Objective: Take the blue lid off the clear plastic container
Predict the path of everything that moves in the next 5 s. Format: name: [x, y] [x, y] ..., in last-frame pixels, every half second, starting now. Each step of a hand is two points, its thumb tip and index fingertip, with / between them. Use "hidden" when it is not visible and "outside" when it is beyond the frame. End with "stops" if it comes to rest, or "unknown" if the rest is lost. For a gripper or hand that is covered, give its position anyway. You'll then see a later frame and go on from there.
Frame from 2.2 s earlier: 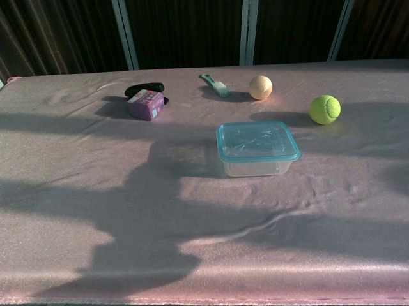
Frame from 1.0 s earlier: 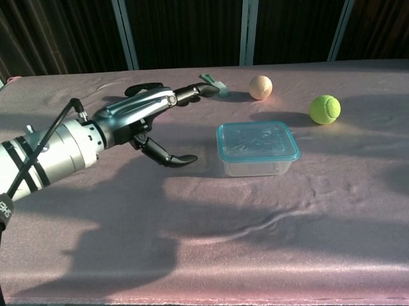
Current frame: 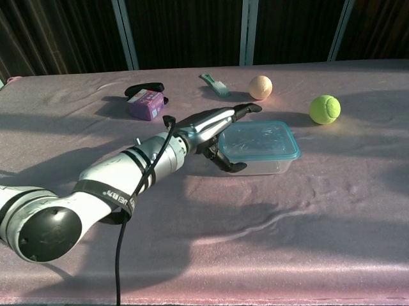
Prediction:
blue plastic lid: [258, 140] [258, 139] [261, 136] [258, 144] [253, 154] [249, 166] [246, 167] [244, 167] [242, 168] stops
clear plastic container: [258, 150] [258, 148] [260, 145] [257, 153] [252, 163] [248, 175] [245, 176] [243, 176] stops
left robot hand: [246, 165]/[261, 109] [249, 169]/[262, 115] [252, 167]/[263, 110] [246, 176]/[261, 115] [239, 188]/[258, 122] [234, 199]/[253, 135] [232, 200]/[251, 135] [230, 200]/[249, 136] [229, 200]/[248, 136] [228, 201]/[247, 136] [227, 201]/[245, 136]
right robot hand: outside outside outside outside [367, 189]/[316, 129] [318, 181]/[297, 154] [303, 192]/[286, 170] [294, 193]/[283, 175] [287, 195]/[278, 178] [282, 195]/[277, 179] [280, 193]/[274, 176]

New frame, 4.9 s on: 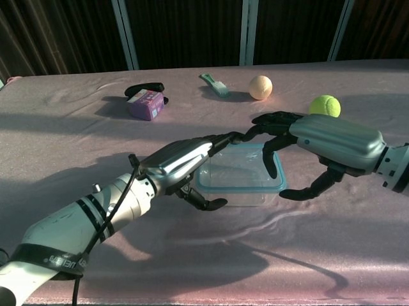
blue plastic lid: [240, 168] [239, 166] [239, 165] [241, 167] [238, 167] [234, 163] [231, 164] [231, 164] [227, 163] [228, 154] [240, 137]
clear plastic container: [240, 177] [239, 175] [239, 175] [241, 176] [239, 176] [235, 173] [233, 174] [234, 175] [231, 174] [234, 175] [242, 175]
left robot hand: [227, 201]/[245, 136] [227, 201]/[244, 135] [227, 201]/[247, 139] [227, 203]/[252, 144] [225, 204]/[252, 145] [221, 204]/[250, 147] [218, 204]/[248, 146] [217, 207]/[248, 148] [215, 206]/[246, 145] [214, 203]/[244, 140] [217, 196]/[248, 132]
right robot hand: [280, 194]/[274, 177] [278, 187]/[273, 170] [279, 185]/[274, 168] [281, 184]/[277, 167] [279, 176]/[275, 159] [275, 167]/[272, 152] [271, 161]/[270, 149] [267, 159]/[267, 149] [262, 157]/[263, 151] [263, 148]/[265, 141] [273, 131]/[275, 124]

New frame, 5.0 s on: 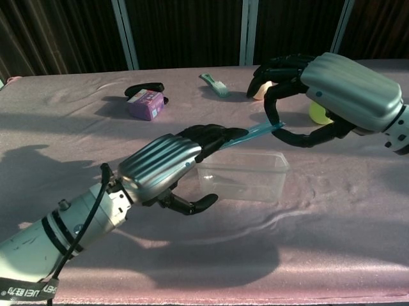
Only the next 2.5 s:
blue plastic lid: [240, 137] [257, 119] [307, 120] [309, 148] [307, 161] [307, 161]
clear plastic container: [242, 175] [238, 184] [235, 190] stops
left robot hand: [217, 196]/[248, 132] [205, 189]/[238, 124] [171, 188]/[201, 125] [106, 186]/[134, 125] [10, 192]/[42, 127] outside
right robot hand: [273, 131]/[275, 124] [293, 115]/[296, 108] [339, 117]/[341, 112] [355, 165]/[314, 113] [403, 202]/[341, 133] outside

